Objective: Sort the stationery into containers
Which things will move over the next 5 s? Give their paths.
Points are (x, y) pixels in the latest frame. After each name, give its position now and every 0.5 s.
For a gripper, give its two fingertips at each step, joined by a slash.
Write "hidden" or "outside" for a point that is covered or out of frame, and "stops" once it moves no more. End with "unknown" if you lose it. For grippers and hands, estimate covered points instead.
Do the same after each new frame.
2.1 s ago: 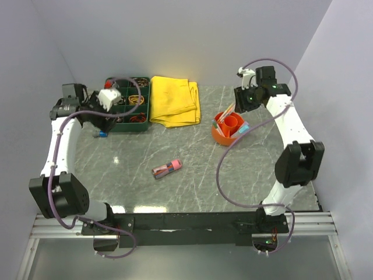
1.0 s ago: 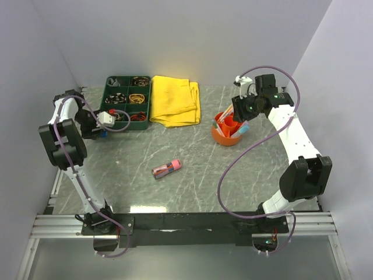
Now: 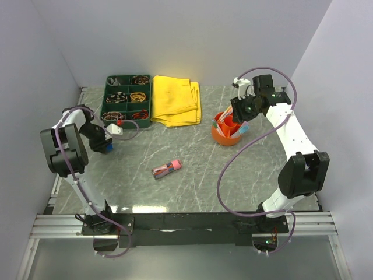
small blue and grey cylinder: (108, 147) (164, 116) (212, 98) (226, 103) (230, 108) hidden (236, 110) (242, 112) (241, 115) (238, 116) (234, 116)
robot's left gripper: (106, 147)/(106, 152) (165, 114)/(164, 120) (212, 101)/(213, 106) (226, 105)/(226, 111) (229, 110)/(229, 115) (230, 112)/(231, 117) (218, 104)/(223, 121) (193, 105)/(201, 123) (184, 109)/(193, 127) (176, 112)/(186, 129) (171, 120)/(179, 137)
robot's right gripper: (233, 121)/(239, 118) (239, 118)/(246, 116) (243, 115)/(250, 114) (232, 107)/(240, 108) (226, 107)/(234, 108) (228, 108)/(231, 108) (234, 107)/(238, 106) (242, 109)/(246, 108) (239, 112)/(244, 112) (235, 115)/(239, 114) (237, 116)/(245, 114)

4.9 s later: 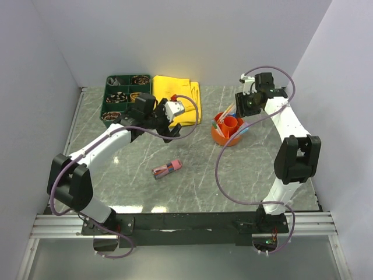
clear pen tube with pink cap: (167, 169) (167, 169) (167, 170) (172, 158) (185, 129) (194, 125) (202, 124) (203, 124) (213, 119) (228, 119) (232, 118)
robot's left gripper: (171, 118)/(180, 135) (174, 150)/(177, 168) (158, 163)/(160, 180) (162, 169)/(163, 176) (178, 131)/(180, 138) (192, 133)/(192, 139) (202, 133)/(200, 137) (204, 134)/(202, 138) (199, 124)/(201, 137) (175, 123)/(181, 139) (175, 123)/(181, 139)
robot's right gripper: (236, 116)/(244, 115) (241, 123)/(250, 121) (241, 134)/(250, 132) (239, 138)/(247, 136) (232, 130)/(238, 133) (218, 122)/(225, 120) (207, 124)/(214, 118) (204, 122)/(206, 119) (212, 116)/(215, 113) (227, 114)/(234, 109) (231, 113)/(239, 109)

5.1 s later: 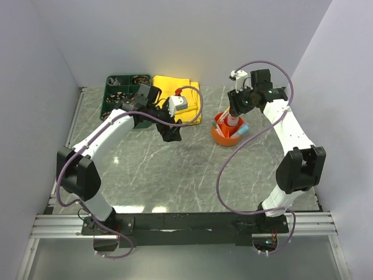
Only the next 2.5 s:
clear pen tube with pink cap: (233, 118) (231, 121) (233, 125) stops
robot's left gripper: (175, 124)/(181, 139) (175, 124)/(181, 140) (176, 126)/(182, 141) (178, 127)/(184, 143) (170, 120)/(179, 136) (126, 109)/(144, 116)
robot's right gripper: (231, 112)/(238, 108) (229, 115)/(236, 111) (229, 121)/(237, 117) (228, 118)/(243, 111) (239, 117)/(259, 114) (261, 124)/(281, 129)

